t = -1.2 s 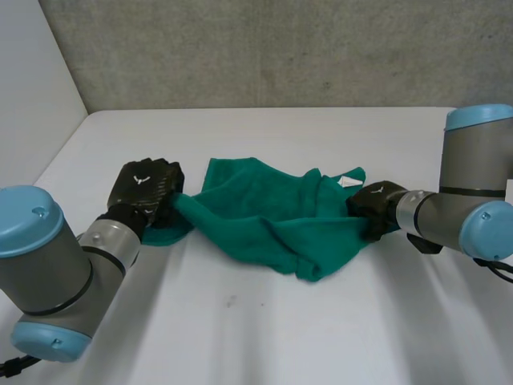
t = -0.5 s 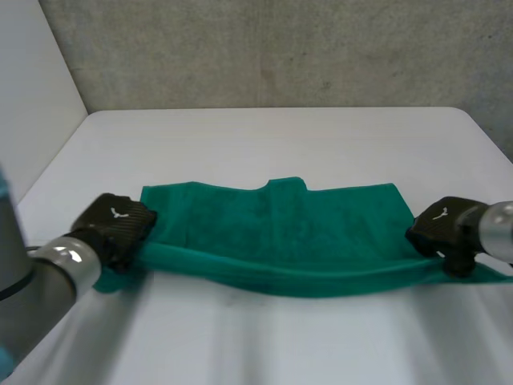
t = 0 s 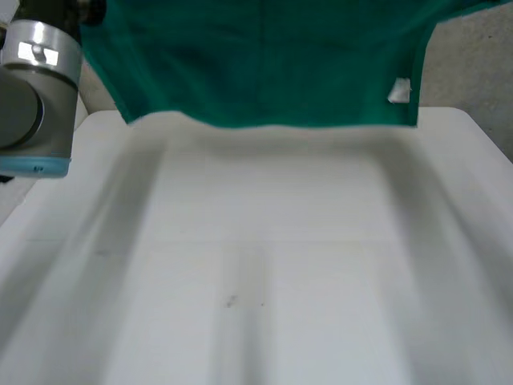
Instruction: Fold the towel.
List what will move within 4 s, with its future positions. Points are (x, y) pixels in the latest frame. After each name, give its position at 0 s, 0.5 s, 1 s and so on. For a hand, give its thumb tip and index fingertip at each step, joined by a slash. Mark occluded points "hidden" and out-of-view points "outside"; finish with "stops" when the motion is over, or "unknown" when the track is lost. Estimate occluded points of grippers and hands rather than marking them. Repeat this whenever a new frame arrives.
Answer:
green towel: (265, 44) (271, 192) (274, 195) (274, 197) (278, 205) (293, 200) (283, 109) (268, 100) (287, 261)
left hand: (96, 12)/(92, 0) (149, 225)/(158, 198) (129, 238)/(135, 209) (130, 237)/(138, 201) (119, 231)/(132, 203) (100, 189)/(119, 155) (107, 84)/(115, 54) (97, 145)/(106, 113) (90, 310)/(119, 274)
right hand: outside (403, 211)/(392, 184) (420, 233)/(408, 207) (419, 238)/(407, 210) (436, 243)/(416, 214) (475, 210)/(445, 179) (459, 112)/(443, 80) (458, 147)/(438, 113) (479, 302)/(438, 270)

